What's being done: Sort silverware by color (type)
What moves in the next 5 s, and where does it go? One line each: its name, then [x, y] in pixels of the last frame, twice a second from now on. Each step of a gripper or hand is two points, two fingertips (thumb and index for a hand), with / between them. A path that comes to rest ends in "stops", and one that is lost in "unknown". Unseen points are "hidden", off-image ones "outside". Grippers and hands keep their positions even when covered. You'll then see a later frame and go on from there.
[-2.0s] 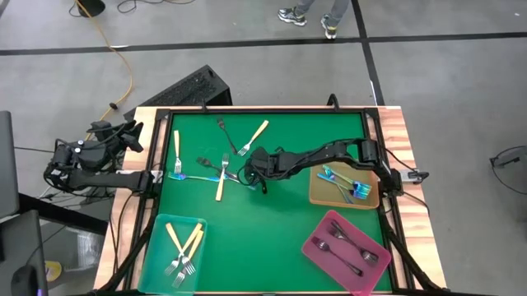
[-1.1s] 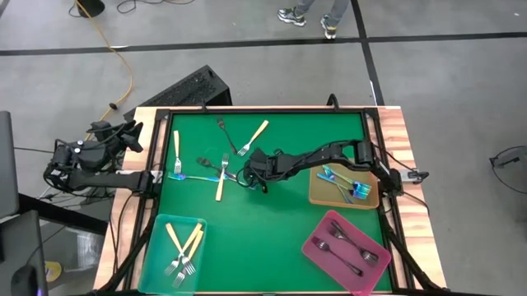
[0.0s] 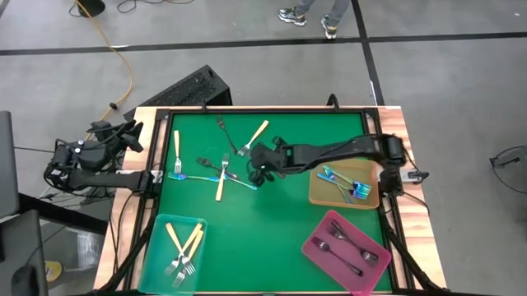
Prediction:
black metal fork: [261, 163] [285, 159] [312, 189] [341, 230] [352, 242] [351, 246] [351, 249] stops
robot's right gripper: [255, 159]/[256, 158] [282, 151]/[283, 151] [308, 186]/[308, 186] [338, 227]/[338, 226] [347, 241]/[348, 241] [340, 247]/[340, 247] [343, 251]/[343, 250] [343, 251]/[345, 249] [340, 256]/[342, 253] [326, 251]/[328, 247] [308, 227]/[309, 223]

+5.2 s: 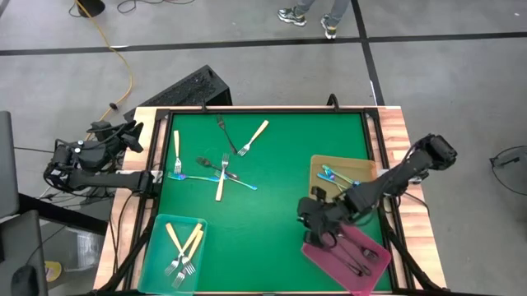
human hand: outside outside outside outside outside outside [278, 294]/[270, 287] [275, 292]/[263, 277] [277, 292]/[266, 276] [281, 290]/[270, 273] [282, 287]/[273, 270]
robot's right gripper: [297, 221]/[298, 217] [265, 200]/[266, 191] [243, 190]/[245, 177] [227, 195]/[229, 182] [226, 152]/[232, 140] [258, 145]/[256, 133] [256, 133]/[252, 123] [258, 133]/[253, 125] [261, 136]/[256, 129] [264, 136]/[260, 129] [260, 122]/[260, 122]

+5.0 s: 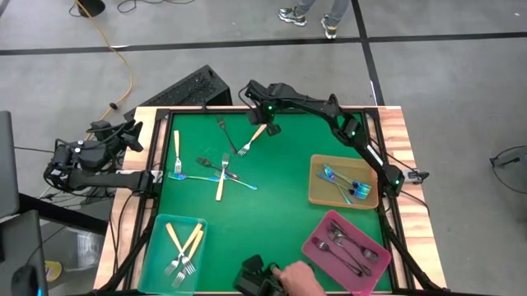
human hand: [282, 287]/[273, 270] [282, 284]/[273, 267] outside outside outside outside outside outside outside [236, 293]/[244, 283] outside
robot's right gripper: [260, 122]/[260, 122] [260, 121]/[260, 121] [252, 116]/[252, 116] [254, 115]/[254, 115] [242, 112]/[242, 112] [235, 125]/[235, 125] [245, 109]/[245, 109] [243, 102]/[243, 102] [251, 100]/[251, 100] [252, 94]/[252, 95] [249, 93]/[249, 93]

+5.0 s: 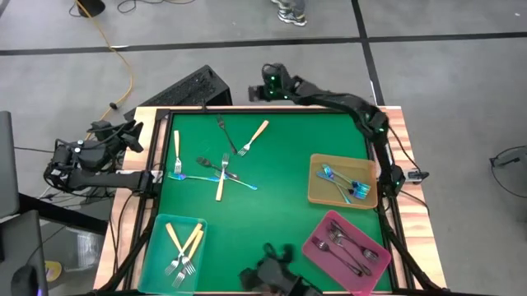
wooden-handled fork: [253, 138] [253, 138] [253, 138] [253, 138] [253, 138] [252, 141] [250, 147] [250, 156] [251, 160] stops
robot's left gripper: [136, 121]/[143, 123] [136, 121]/[143, 123] [138, 121]/[144, 123] [174, 116]/[178, 118] [215, 106]/[215, 106] [250, 114]/[250, 114] [265, 130]/[265, 130] [262, 147]/[262, 147] [253, 157]/[253, 157] [196, 162]/[196, 162] [167, 138]/[167, 138]
robot's right gripper: [249, 93]/[249, 93] [273, 114]/[273, 114] [273, 119]/[273, 119] [290, 92]/[290, 92] [301, 96]/[301, 96] [299, 102]/[299, 102] [300, 105]/[300, 105] [298, 110]/[299, 110] [294, 125]/[295, 124] [279, 146]/[281, 141] [259, 164]/[260, 153]

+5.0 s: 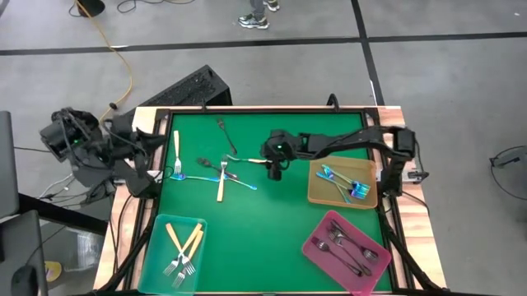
wooden-handled fork: [251, 160] [251, 160] [251, 160] [251, 159] [249, 154] [232, 164] [212, 189] [186, 226] [183, 230] [185, 238] [184, 246]
robot's left gripper: [167, 138]/[167, 138] [168, 141]/[168, 141] [174, 149]/[174, 149] [175, 150]/[175, 150] [174, 147]/[174, 147] [174, 146]/[174, 146] [174, 145]/[174, 145] [174, 145]/[174, 145] [174, 146]/[174, 146] stops
robot's right gripper: [259, 164]/[260, 153] [255, 164]/[256, 153] [257, 163]/[258, 152] [257, 164]/[258, 157] [255, 160]/[256, 158] [239, 159]/[240, 157] [217, 190]/[216, 187] [194, 222]/[192, 219] [187, 230]/[185, 228] [192, 236]/[190, 234] [192, 236]/[188, 231]

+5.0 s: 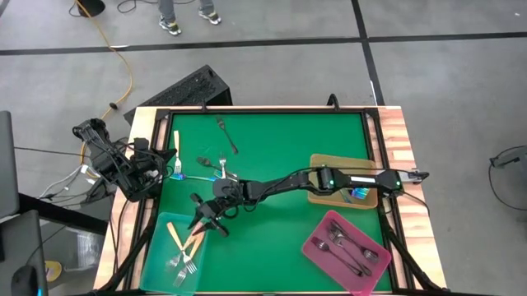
robot's left gripper: [176, 149]/[176, 149] [176, 149]/[176, 149] [176, 150]/[176, 150] [177, 151]/[177, 151] [180, 163]/[180, 163] [180, 165]/[180, 165] [180, 165]/[180, 165] [180, 165]/[180, 165] [180, 165]/[180, 165] [180, 164]/[180, 164] [187, 159]/[187, 159]
robot's right gripper: [192, 236]/[188, 231] [186, 227]/[181, 219] [194, 175]/[195, 167] [210, 162]/[214, 156] [211, 170]/[214, 163] [211, 172]/[214, 165] [211, 172]/[214, 166] [211, 172]/[213, 165] [209, 175]/[212, 168] [207, 174]/[209, 167] [205, 170]/[207, 162]

